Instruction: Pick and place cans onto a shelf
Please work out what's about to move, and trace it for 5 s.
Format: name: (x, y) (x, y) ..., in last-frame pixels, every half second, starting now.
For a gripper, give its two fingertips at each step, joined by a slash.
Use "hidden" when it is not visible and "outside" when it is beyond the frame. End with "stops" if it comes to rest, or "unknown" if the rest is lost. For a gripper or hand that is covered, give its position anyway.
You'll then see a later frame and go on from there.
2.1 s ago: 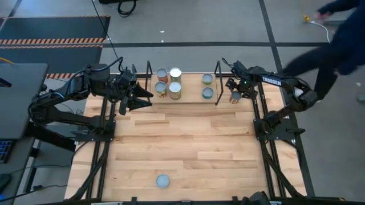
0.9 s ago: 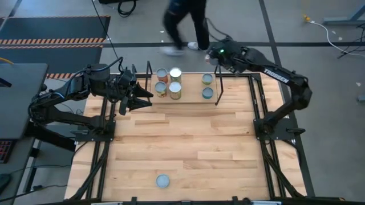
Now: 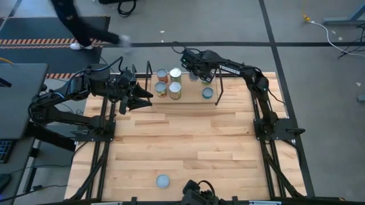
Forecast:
robot's left gripper: (153, 96)/(151, 104) (137, 97)/(133, 106) (133, 91)/(131, 100) (132, 87)/(130, 97) (129, 84)/(128, 94) (129, 84)/(128, 94) (129, 83)/(128, 92) (127, 83)/(126, 92) (124, 86)/(122, 96) (122, 96)/(118, 105) (122, 96)/(119, 106)
robot's right gripper: (192, 71)/(200, 76) (191, 72)/(198, 79) (192, 72)/(198, 79) (189, 70)/(197, 78) (188, 66)/(196, 72) (191, 72)/(191, 73) (191, 77)/(191, 78) (190, 77)/(190, 77) (186, 72)/(186, 72) (179, 66)/(179, 66) (157, 137)/(159, 129)

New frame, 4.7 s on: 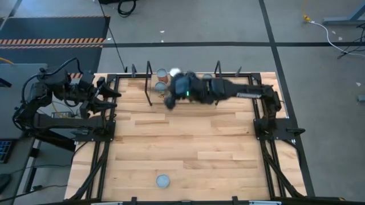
short silver-topped can: (163, 181) (163, 181) hidden (163, 181) (159, 174) (153, 161) (149, 151) (149, 151) (150, 153) (149, 151) hidden
robot's right gripper: (167, 89)/(168, 87) (160, 164)/(160, 152) (164, 196)/(156, 181) (167, 189)/(157, 176) (164, 191)/(154, 182) (159, 167)/(155, 158) (154, 143)/(151, 134) (149, 159)/(145, 146) (150, 161)/(145, 148) (147, 153)/(144, 142) (176, 105)/(178, 94)

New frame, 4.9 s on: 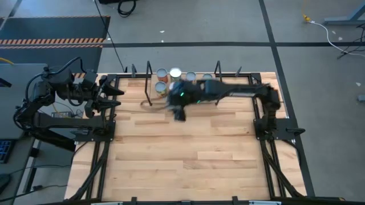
robot's left gripper: (125, 94)/(122, 103) (125, 92)/(123, 101) (125, 90)/(123, 100) (125, 90)/(123, 100) (125, 90)/(123, 99) (125, 90)/(123, 99) (125, 90)/(123, 99) (125, 87)/(122, 97) (125, 87)/(122, 97) (125, 87)/(122, 96) (129, 83)/(129, 91)
robot's right gripper: (168, 112)/(169, 100) (186, 99)/(189, 89) (189, 94)/(190, 84) (188, 96)/(189, 87) (188, 96)/(190, 85) (191, 90)/(193, 80) (191, 90)/(192, 88) (191, 91)/(191, 91) (189, 93)/(189, 93) (189, 94)/(189, 93) (187, 86)/(187, 86)

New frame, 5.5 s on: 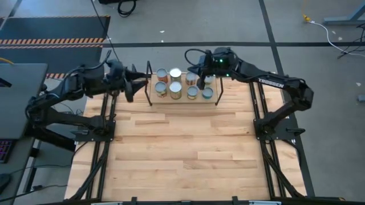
robot's left gripper: (144, 74)/(148, 81) (143, 89)/(143, 91) (144, 103)/(144, 104) (143, 108)/(143, 108) (140, 112)/(140, 113) (142, 115)/(142, 116) stops
robot's right gripper: (187, 70)/(187, 70) (194, 93)/(194, 92) (214, 105)/(213, 104) (235, 110)/(234, 108) (241, 113)/(240, 112) (232, 114)/(232, 113) (228, 119)/(228, 117) stops

